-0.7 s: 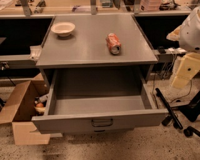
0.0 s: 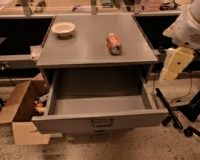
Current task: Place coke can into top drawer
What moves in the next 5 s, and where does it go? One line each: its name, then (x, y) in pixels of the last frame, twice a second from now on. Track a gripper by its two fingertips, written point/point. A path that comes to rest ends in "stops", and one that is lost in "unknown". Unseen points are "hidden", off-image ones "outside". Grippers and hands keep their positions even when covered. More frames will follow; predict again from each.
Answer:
red coke can: (113, 43) (113, 43) (113, 43) (113, 43) (113, 43) (113, 43) (113, 44) (112, 44) (112, 41) (114, 31) (114, 22)
robot gripper: (163, 82)/(163, 33) (148, 72)/(155, 31) (134, 61)/(147, 29) (121, 52)/(139, 27) (112, 46)/(130, 27) (106, 43)/(125, 28) (103, 44)/(122, 33) (103, 47)/(120, 39) (105, 45)/(117, 38) (108, 35)/(117, 29) (107, 27)/(116, 21)

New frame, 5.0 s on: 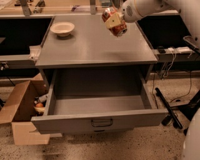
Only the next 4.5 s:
red coke can: (114, 22) (114, 26) (112, 41) (109, 58) (109, 60) (112, 78) (115, 88) (117, 93) (117, 95) (117, 96)
robot gripper: (107, 27)/(116, 21) (107, 31)/(116, 24) (107, 48)/(114, 39) (105, 66)/(111, 55) (105, 68)/(112, 57) (108, 85)/(114, 75) (111, 94)/(117, 85) (113, 97)/(119, 90) (113, 100)/(120, 91) (111, 101)/(120, 90)

